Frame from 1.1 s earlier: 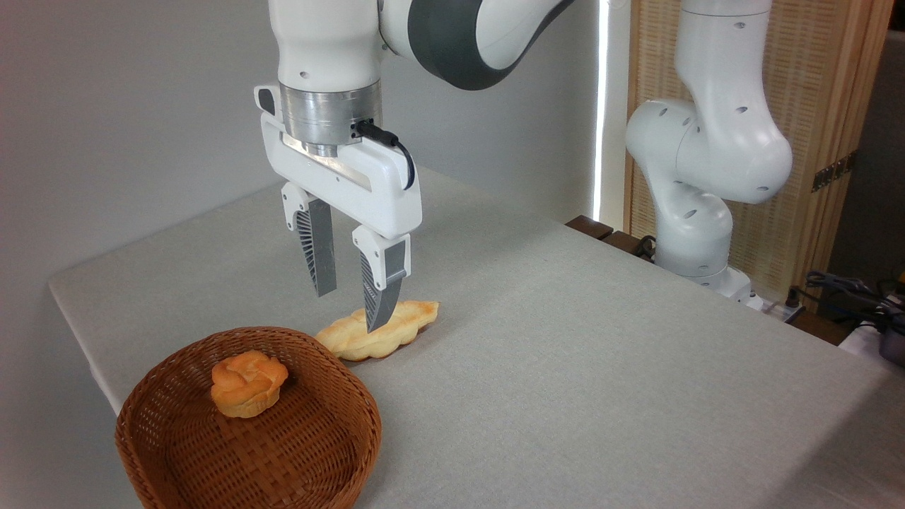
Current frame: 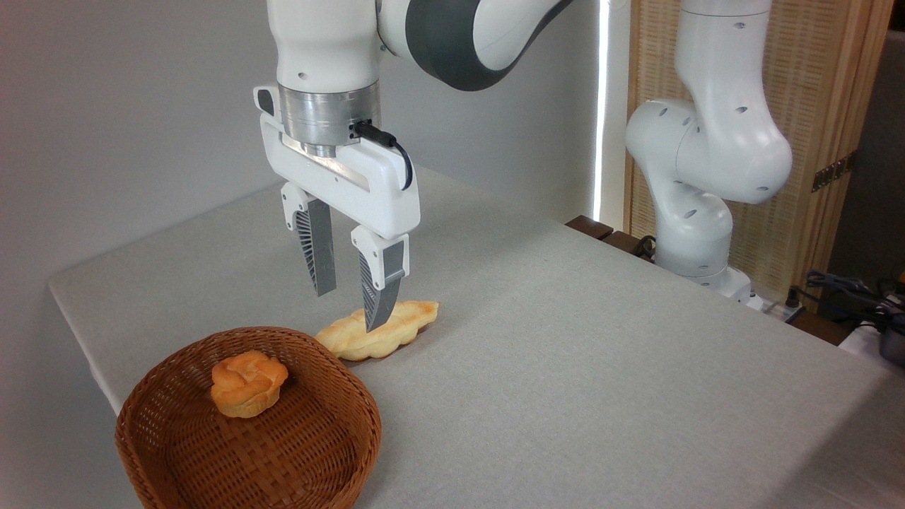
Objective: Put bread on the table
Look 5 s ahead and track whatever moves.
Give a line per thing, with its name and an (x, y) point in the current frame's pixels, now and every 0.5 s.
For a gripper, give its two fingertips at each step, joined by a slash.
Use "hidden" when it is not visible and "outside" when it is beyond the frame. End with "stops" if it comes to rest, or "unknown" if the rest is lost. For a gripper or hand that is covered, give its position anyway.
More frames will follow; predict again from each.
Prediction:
robot gripper: (327, 293)/(376, 329) (327, 293)/(376, 329) (327, 293)/(376, 329) (327, 293)/(376, 330) (312, 304)/(359, 341) (276, 328)/(317, 367) (240, 352)/(274, 393) (229, 363)/(262, 405) (228, 369)/(256, 407) (224, 372)/(245, 402) (227, 363)/(250, 393)

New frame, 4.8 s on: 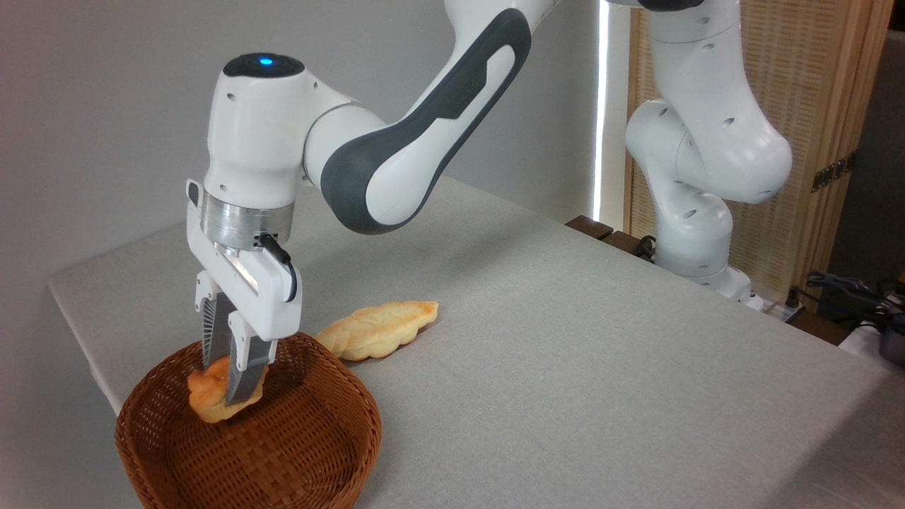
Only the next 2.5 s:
orange muffin bread: (226, 387) (257, 366) (368, 328) (390, 325) (422, 352) (441, 368)
robot gripper: (215, 372)/(236, 403) (245, 349)/(270, 379) (353, 314)/(386, 339) (371, 312)/(409, 336) (359, 304)/(404, 335) (352, 298)/(402, 334)

